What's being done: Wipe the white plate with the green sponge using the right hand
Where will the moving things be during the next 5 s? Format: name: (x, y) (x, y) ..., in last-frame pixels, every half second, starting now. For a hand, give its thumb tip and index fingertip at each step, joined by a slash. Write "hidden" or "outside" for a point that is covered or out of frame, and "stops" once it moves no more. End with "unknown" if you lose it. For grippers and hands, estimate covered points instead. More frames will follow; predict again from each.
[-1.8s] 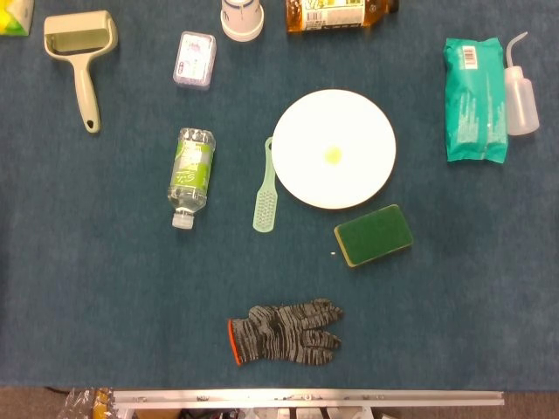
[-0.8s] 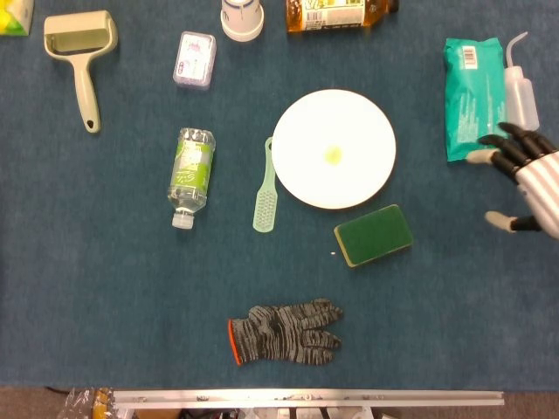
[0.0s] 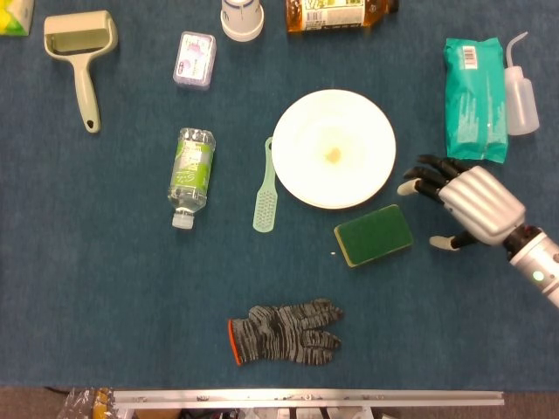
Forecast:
green and yellow sponge: (374, 236) (374, 236) (374, 236) (374, 236) (374, 236) (376, 237) (381, 238) (377, 234) (379, 195) (375, 162) (360, 152)
robot hand: (431, 241)/(398, 191) (422, 250)/(385, 200) (412, 252)/(375, 201) (402, 257)/(365, 207) (402, 259)/(364, 210) (400, 259)/(364, 209) (399, 258)/(365, 205) (397, 254)/(363, 201) (396, 217)/(365, 158) (392, 185)/(363, 125) (379, 174)/(348, 117)

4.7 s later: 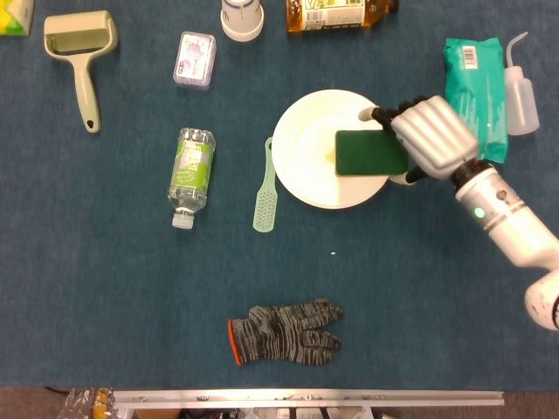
green and yellow sponge: (372, 153) (356, 151) (356, 147) (354, 145) (365, 141) (362, 137) (358, 148) (382, 137) (356, 151) (397, 140) (367, 148)
robot hand: (389, 176)/(360, 117) (376, 173)/(345, 116) (380, 169)/(347, 114) (380, 166)/(346, 113) (389, 162)/(359, 107) (390, 159)/(357, 102) (383, 168)/(350, 115) (404, 160)/(376, 101) (382, 171)/(347, 119) (420, 163)/(392, 105) (390, 170)/(357, 115)

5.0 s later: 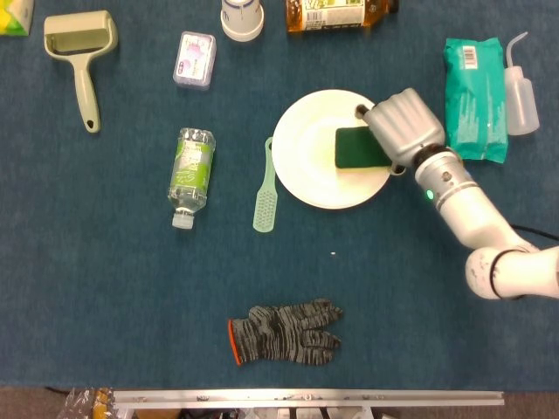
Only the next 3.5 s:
green and yellow sponge: (367, 148) (392, 157) (418, 178) (429, 201) stops
robot hand: (390, 170)/(357, 115) (416, 179)/(383, 121) (442, 201)/(407, 142) (457, 229)/(411, 162) (458, 234)/(408, 159) (480, 213)/(444, 130) outside outside

